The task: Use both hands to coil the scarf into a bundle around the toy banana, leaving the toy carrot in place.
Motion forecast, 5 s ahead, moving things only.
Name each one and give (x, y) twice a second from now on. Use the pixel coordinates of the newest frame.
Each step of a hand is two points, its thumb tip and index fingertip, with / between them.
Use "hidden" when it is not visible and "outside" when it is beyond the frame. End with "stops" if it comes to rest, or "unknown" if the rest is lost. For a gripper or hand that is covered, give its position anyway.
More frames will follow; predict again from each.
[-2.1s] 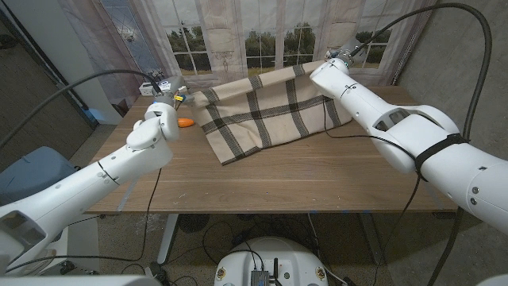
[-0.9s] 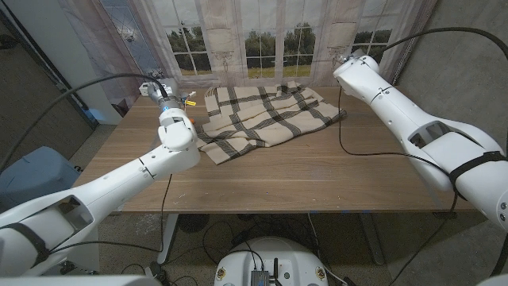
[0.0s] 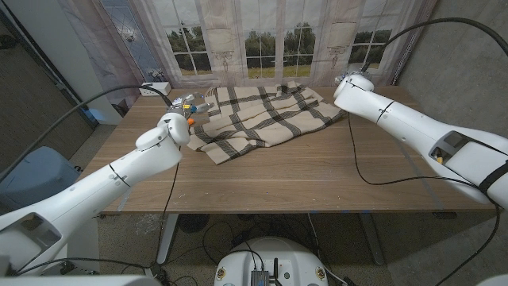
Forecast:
left robot hand: (212, 105)/(202, 95) (220, 112)/(210, 104) (226, 117)/(217, 111) (231, 122)/(223, 117) (235, 125)/(228, 120) (236, 127)/(230, 123) stops
right robot hand: (337, 82)/(342, 77) (332, 93)/(339, 91) (332, 100)/(340, 98) (331, 106)/(341, 103) (328, 110)/(339, 108) (328, 114)/(340, 113) (327, 115)/(335, 114) (327, 115)/(337, 112) (313, 107)/(319, 104) (294, 95)/(297, 91) (282, 88)/(282, 84)

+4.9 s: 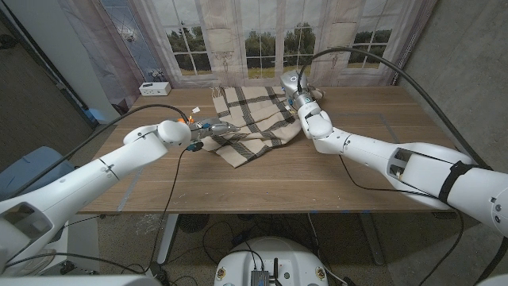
beige plaid scarf: (258, 120) (255, 120) (252, 120) (248, 120) (245, 120) (241, 121) (239, 122) (237, 123) stops
left robot hand: (239, 130)/(231, 125) (238, 130)/(230, 125) (238, 130)/(230, 125) (237, 130)/(229, 125) (236, 129)/(229, 125) (236, 129)/(228, 124) (236, 128)/(228, 124) (237, 127)/(229, 122) (238, 125)/(231, 118) (241, 122)/(236, 115) (246, 122)/(241, 115)
right robot hand: (285, 89)/(286, 84) (270, 86)/(269, 81) (256, 83)/(253, 79) (240, 82)/(236, 78) (225, 83)/(220, 79) (212, 83)/(206, 78) (200, 85)/(195, 79) (197, 91)/(191, 85) (201, 101)/(188, 87) (217, 105)/(202, 79) (224, 94)/(218, 69)

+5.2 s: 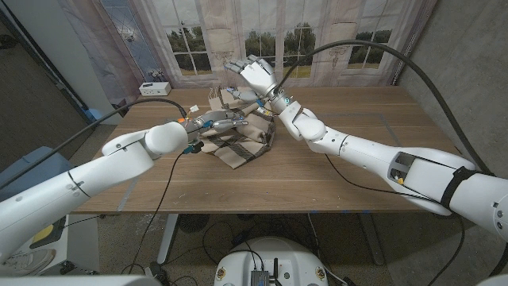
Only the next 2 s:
left robot hand: (248, 122)/(243, 115) (248, 121)/(244, 113) (241, 115)/(240, 108) (233, 109)/(230, 102) (223, 103)/(224, 98)
right robot hand: (227, 90)/(224, 65) (241, 79)/(243, 59) (261, 70)/(262, 58) (275, 68)/(274, 60) (289, 74)/(287, 68)

